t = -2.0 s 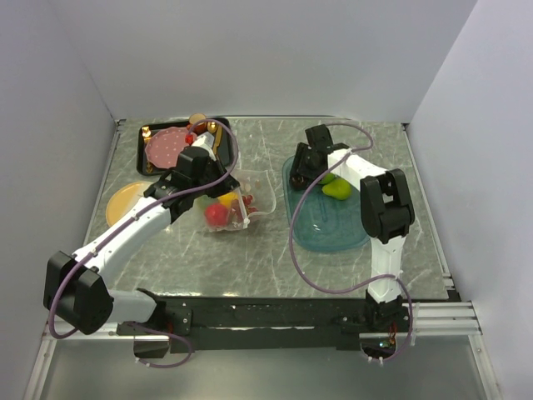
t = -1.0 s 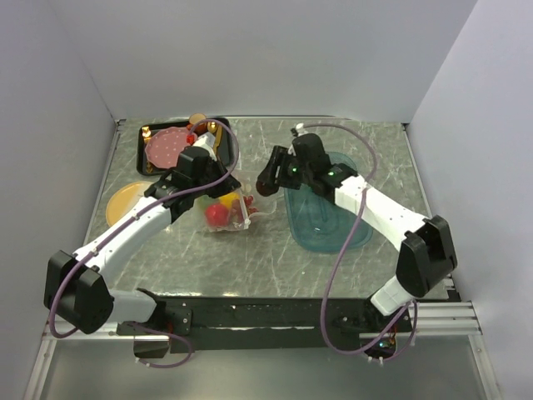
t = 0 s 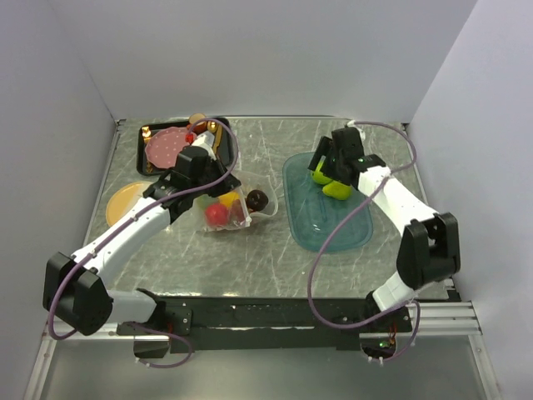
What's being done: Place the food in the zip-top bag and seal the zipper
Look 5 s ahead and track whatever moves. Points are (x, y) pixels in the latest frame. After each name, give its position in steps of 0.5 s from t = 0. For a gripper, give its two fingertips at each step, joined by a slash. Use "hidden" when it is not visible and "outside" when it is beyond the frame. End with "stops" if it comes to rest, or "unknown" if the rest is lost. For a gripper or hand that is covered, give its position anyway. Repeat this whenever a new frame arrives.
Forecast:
clear zip-top bag: (236, 201) (236, 201) (236, 201) (236, 201) (236, 202) (234, 200) (234, 198) (236, 197) (244, 190) (236, 198) (236, 198)
dark purple plum: (257, 200) (257, 200) (256, 201) (256, 202) (256, 204) (255, 205) (254, 205) (256, 202) (262, 184) (255, 201) (256, 201)
green pear: (337, 189) (336, 189) (336, 187) (336, 183) (276, 194) (253, 195) (245, 194) (240, 191) (232, 185) (226, 193) (226, 193)
green apple: (323, 173) (322, 172) (313, 172) (308, 173) hidden (311, 172) hidden hidden (311, 173) stops
bright red fruit: (217, 214) (217, 214) (217, 214) (217, 215) (216, 214) (213, 212) (212, 210) (216, 210) (230, 212) (219, 212) (219, 212)
yellow fruit: (229, 199) (229, 199) (229, 199) (229, 199) (228, 199) (227, 197) (226, 196) (227, 196) hidden (239, 193) (239, 193)
robot's left gripper: (240, 183)/(240, 183) (240, 183)/(240, 183) (240, 184)/(240, 184) (240, 185)/(240, 185) (241, 187)/(241, 187) (243, 187)/(243, 187) (237, 180)/(237, 180) (237, 177)/(237, 177) (229, 169)/(229, 169) (234, 177)/(234, 177) (236, 178)/(236, 178)
robot's right gripper: (311, 167)/(334, 177) (325, 183)/(347, 195) (329, 183)/(345, 193) (329, 179)/(347, 189) (271, 192)/(289, 196) (241, 198)/(259, 200) (230, 198)/(248, 199) (252, 177)/(273, 178) (297, 168)/(320, 175) (301, 174)/(325, 180) (300, 171)/(323, 175)

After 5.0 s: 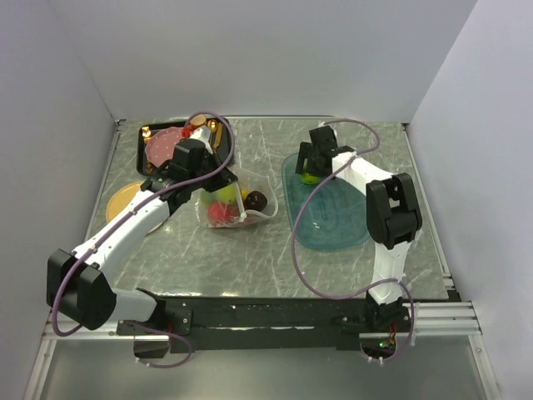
dark purple plum: (256, 201) (256, 202) (256, 202) (257, 203) (259, 204) (260, 203) (259, 204) (258, 206) (259, 210) stops
green apple: (311, 172) (311, 174) (302, 174) (266, 190) (257, 195) (247, 199) (241, 203) (237, 205) (237, 209) (239, 213) (241, 215)
robot's left gripper: (237, 178)/(237, 178) (237, 180)/(237, 180) (237, 180)/(237, 180) (240, 180)/(240, 180) (243, 181)/(243, 181) (240, 179)/(240, 179) (236, 178)/(236, 178) (238, 180)/(238, 180) (243, 191)/(243, 191) (244, 192)/(244, 192) (248, 197)/(248, 197)
robot's right gripper: (301, 172)/(322, 176) (302, 175)/(321, 179) (294, 175)/(313, 180) (256, 192)/(275, 194) (245, 197)/(263, 200) (242, 195)/(263, 197) (256, 195)/(256, 195) (249, 205)/(254, 206) (269, 193)/(283, 196) (273, 194)/(284, 196) (273, 188)/(273, 188)

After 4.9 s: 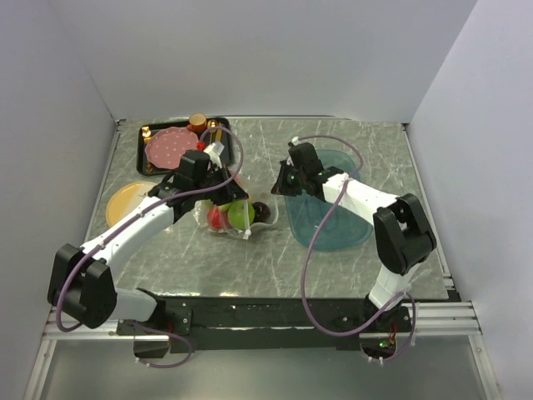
yellow fruit: (242, 200) hidden hidden hidden hidden hidden (235, 192) stops
robot's left gripper: (247, 195)/(247, 195) (249, 205)/(256, 203) (236, 214)/(248, 210) (241, 242)/(249, 235) (253, 237)/(258, 233) (255, 240)/(261, 234) (250, 239)/(254, 231) (246, 232)/(249, 227) (244, 230)/(244, 230) stops
robot's right gripper: (273, 191)/(273, 191) (274, 183)/(274, 183) (274, 182)/(274, 182) (272, 183)/(272, 183) (271, 183)/(271, 183) (271, 183)/(271, 183) (271, 183)/(271, 183) (272, 187)/(272, 187) (270, 188)/(275, 189) (271, 194)/(281, 197) (254, 232)/(263, 234)

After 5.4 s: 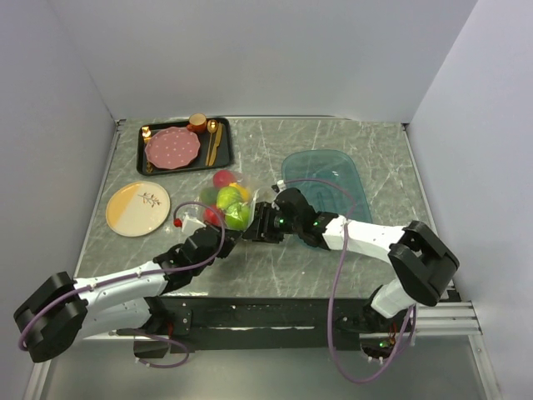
clear zip-top bag: (234, 202) (232, 202) (232, 202) (231, 203) (231, 203) (231, 203) (229, 207) (228, 211) stops
dark purple plum: (258, 212) (258, 211) (257, 212) (257, 213) (257, 213) (257, 213) (256, 217) (255, 224) (256, 226) (258, 222) (258, 221)
green pear: (228, 198) (227, 198) (227, 199) (226, 200) (225, 200) (224, 200) (223, 203) stops
green apple: (237, 217) (236, 215) (236, 216) (235, 217) (235, 217) (234, 217) (233, 219) (228, 226) stops
bright red fruit: (213, 216) (212, 214) (212, 215) (211, 217) (211, 217) (210, 217) (209, 221) stops
robot's left gripper: (242, 232)/(242, 232) (241, 230)/(241, 230) (240, 231)/(240, 231) (239, 232)/(239, 232) (239, 232)/(239, 232) (238, 232)/(238, 232) (237, 237)/(237, 237) (231, 245)/(231, 245) (233, 246)/(233, 246) (237, 244)/(237, 244) (239, 243)/(239, 243)
robot's right gripper: (243, 236)/(252, 238) (244, 233)/(246, 234) (242, 232)/(248, 233) (243, 232)/(246, 232) (241, 233)/(246, 234) (243, 233)/(244, 234) (245, 231)/(246, 231) (259, 214)/(260, 214) (253, 232)/(262, 235) (244, 235)/(250, 238) (245, 235)/(249, 237)

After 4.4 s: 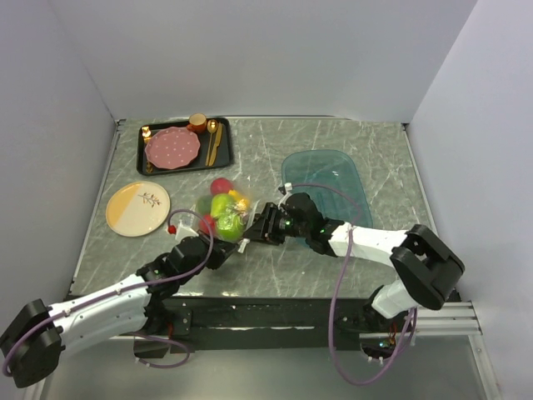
dark purple plum: (258, 223) (258, 221) (258, 221) (258, 221) (258, 221) (258, 218) (260, 212) (262, 210) (260, 213) (257, 215) (253, 218)
pinkish red fruit: (221, 188) (221, 188) (221, 188) (221, 188) (221, 188) (220, 191) (223, 193) (227, 195) stops
robot's left gripper: (237, 244)/(237, 244) (238, 243)/(238, 243) (239, 243)/(239, 243) (239, 243)/(239, 243) (239, 243)/(239, 243) (236, 240)/(236, 240) (234, 240)/(234, 240) (230, 243)/(230, 243) (223, 247)/(223, 247) (217, 249)/(217, 249) (212, 254)/(212, 254)
robot's right gripper: (243, 235)/(250, 238) (245, 235)/(249, 237) (246, 236)/(247, 236) (244, 236)/(248, 238) (246, 238)/(246, 238) (247, 230)/(247, 231) (256, 223)/(257, 223) (264, 220)/(265, 220) (274, 215)/(274, 215) (279, 208)/(280, 209) (278, 206)/(279, 207)

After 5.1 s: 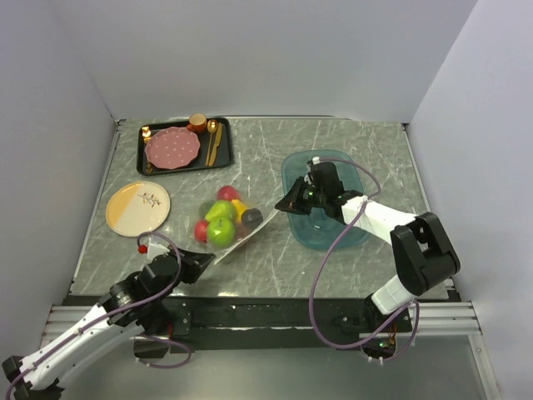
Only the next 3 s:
robot's left gripper: (213, 254)/(213, 254) (213, 258)/(217, 251) (199, 248)/(210, 232) (196, 229)/(216, 213) (183, 183)/(210, 170) (164, 160)/(189, 148) (154, 158)/(180, 148)
robot's right gripper: (278, 206)/(278, 206) (276, 200)/(277, 200) (272, 193)/(284, 195) (276, 181)/(290, 182) (317, 165)/(333, 169) (357, 162)/(382, 173) (361, 168)/(386, 180)

